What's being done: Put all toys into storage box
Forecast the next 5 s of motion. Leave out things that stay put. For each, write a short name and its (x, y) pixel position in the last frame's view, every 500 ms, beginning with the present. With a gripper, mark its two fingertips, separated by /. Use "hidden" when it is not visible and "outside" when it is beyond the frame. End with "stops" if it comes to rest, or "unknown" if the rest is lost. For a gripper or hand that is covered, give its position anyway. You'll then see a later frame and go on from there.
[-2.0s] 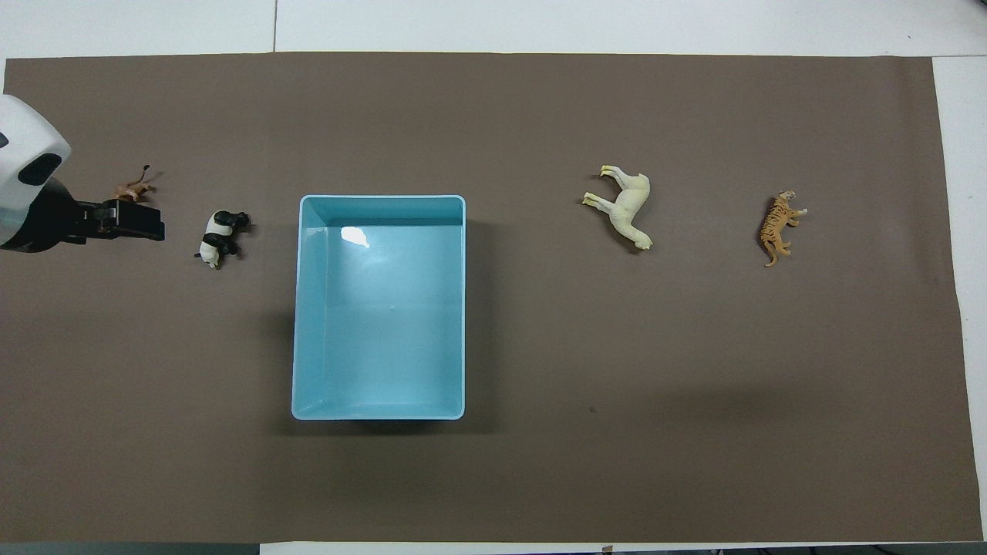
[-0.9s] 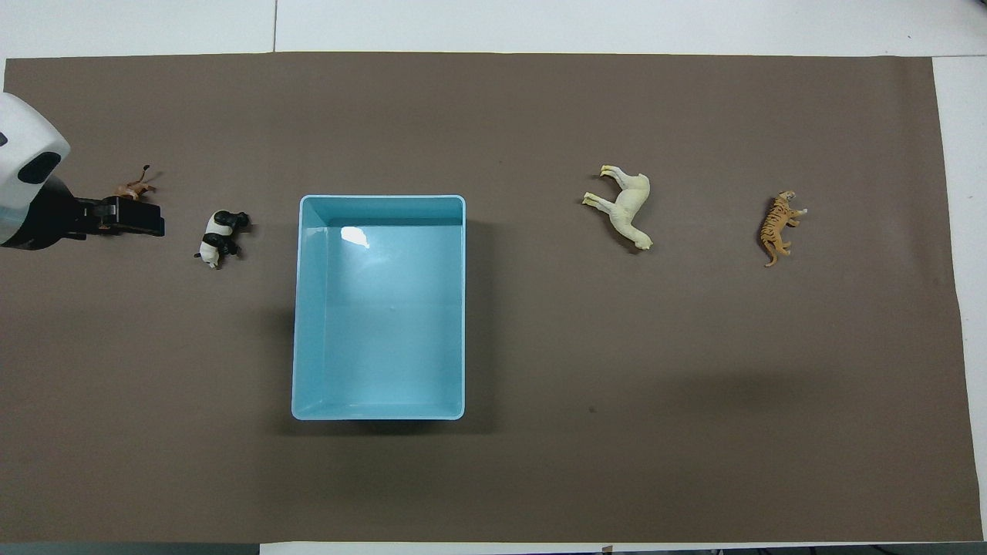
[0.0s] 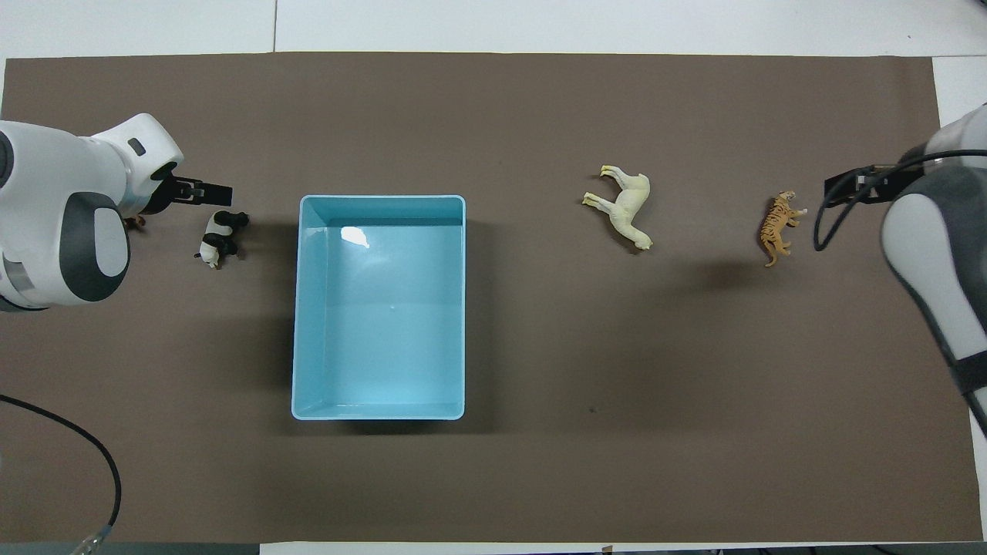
orange toy tiger: (779, 227) (779, 227) (779, 227) (779, 227) (775, 225) (721, 219) (652, 212) (584, 204) (516, 197) (448, 189) (406, 206)
robot's left gripper: (220, 192)/(164, 185) (234, 202)/(184, 188) (239, 207)/(190, 193) (240, 211)/(190, 197) (227, 198)/(173, 202) (231, 192)/(179, 211) (231, 192)/(179, 211) (231, 190)/(181, 214) (230, 188)/(182, 214) (230, 188)/(182, 214) (228, 179)/(185, 212)
robot's right gripper: (900, 197)/(830, 196) (830, 219)/(771, 209) (825, 216)/(771, 200) (808, 224)/(758, 206) (789, 220)/(758, 210) (788, 220)/(758, 209) (821, 209)/(785, 198) (731, 197)/(694, 179) (594, 213)/(565, 183) (489, 210)/(468, 172) (406, 206)/(392, 165)

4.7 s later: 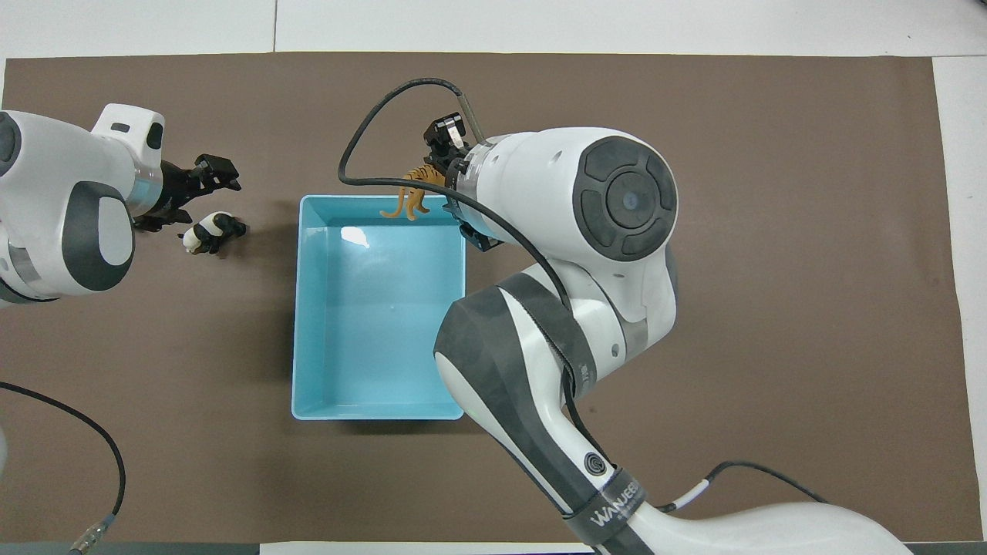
orange toy tiger: (423, 187) (395, 217) (368, 248) (356, 262) stops
robot's left gripper: (229, 181)/(184, 212) (228, 179)/(185, 212) (228, 179)/(185, 212) (223, 170)/(186, 210) (223, 170)/(186, 210) (218, 166)/(186, 209) (216, 164)/(187, 209) (216, 164)/(187, 209) (202, 158)/(184, 208) (199, 172)/(189, 224) (201, 174)/(190, 227)
robot's right gripper: (449, 199)/(432, 157) (379, 220)/(365, 183) (376, 247)/(354, 187) (421, 249)/(397, 191) (562, 209)/(527, 156) (687, 188)/(633, 159) (675, 202)/(621, 188) (669, 201)/(617, 187) (652, 212)/(608, 202) (644, 214)/(621, 209) (636, 195)/(611, 186)

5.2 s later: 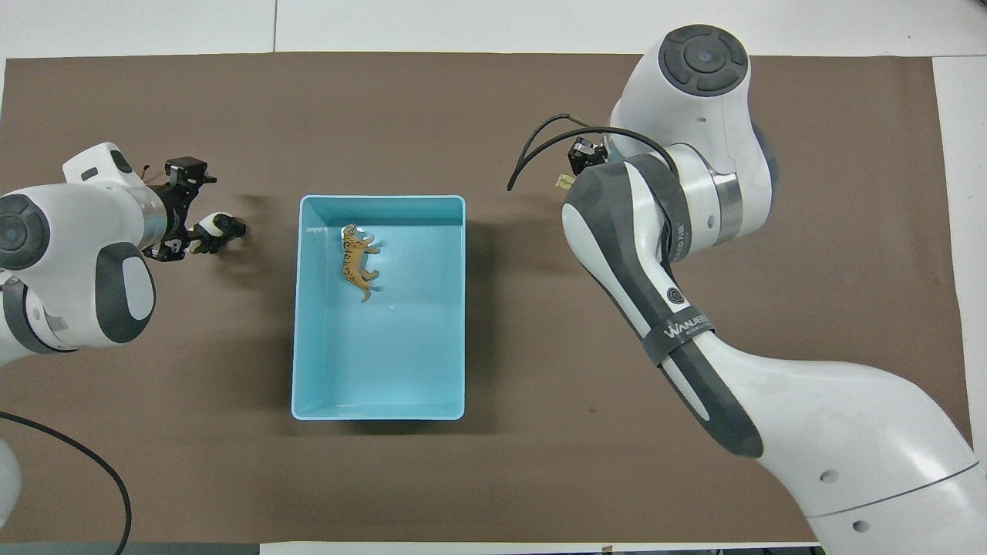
orange toy tiger: (356, 262) (356, 262) hidden hidden hidden (378, 262) (378, 262) (378, 262) hidden (378, 262) (378, 262)
cream toy llama: (595, 190) (487, 198) (385, 230) (331, 264) (348, 284) (345, 285) (342, 287) stops
black and white toy panda: (213, 233) (213, 233) (213, 233) (213, 233) (213, 233) hidden hidden hidden (440, 328) (442, 336) (443, 339)
robot's left gripper: (203, 176)/(191, 228) (223, 190)/(201, 238) (229, 203)/(201, 247) (247, 205)/(217, 248) (249, 212)/(219, 254) (234, 220)/(213, 246) (229, 222)/(220, 233) (256, 199)/(244, 213) (419, 266)/(394, 291) (310, 208)/(261, 256) (102, 160)/(64, 212)
robot's right gripper: (614, 196)/(591, 184) (503, 202)/(488, 179) (388, 184)/(384, 155) (342, 279)/(334, 253) (365, 296)/(348, 254) (399, 295)/(376, 237) (521, 246)/(488, 187) (675, 219)/(618, 187) (837, 209)/(766, 200) (954, 232)/(874, 227) outside/(955, 241)

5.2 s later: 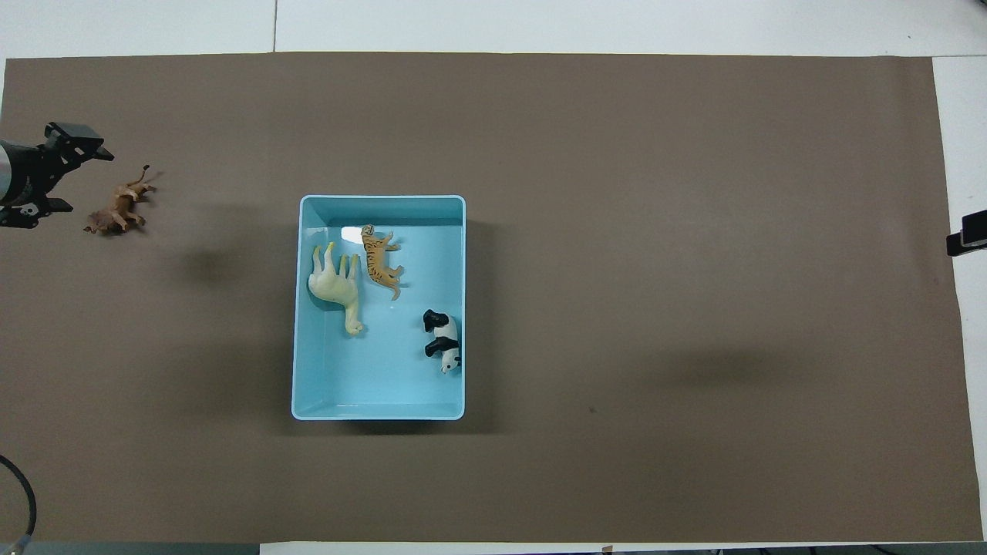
brown toy lion: (120, 208) (120, 208) (120, 208) (120, 208) (120, 208) (120, 208) (120, 207) (120, 207) (117, 206) (122, 206) (205, 210)
robot's left gripper: (97, 153)/(59, 201) (93, 158)/(52, 185) (56, 184)/(3, 189) (96, 180)/(38, 183) (106, 203)/(50, 185) (120, 218)/(70, 193) (119, 222)/(71, 196) (129, 224)/(81, 197) (139, 217)/(106, 200) (128, 206)/(91, 199) (231, 193)/(185, 202)
robot's right gripper: outside/(954, 242) outside/(953, 251) outside outside outside outside outside outside outside outside outside

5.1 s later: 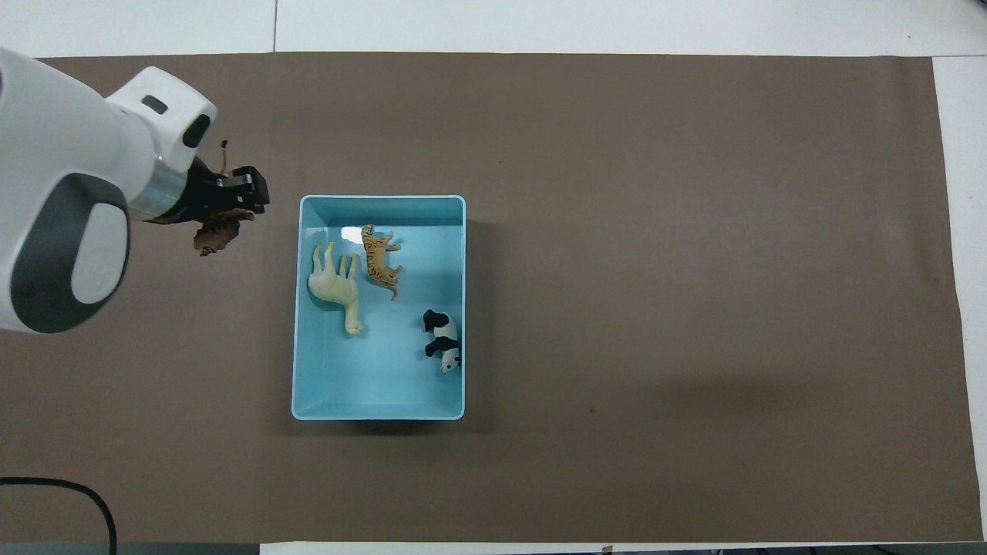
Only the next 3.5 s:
cream toy llama: (335, 285) (355, 294) stops
brown toy lion: (220, 211) (412, 282) (433, 288) stops
robot's left gripper: (256, 203)/(209, 213) (323, 234)/(257, 251) (210, 218)/(135, 230) (94, 250)/(8, 257) (81, 264)/outside (74, 260)/outside (99, 256)/(13, 260) (106, 258)/(21, 262)

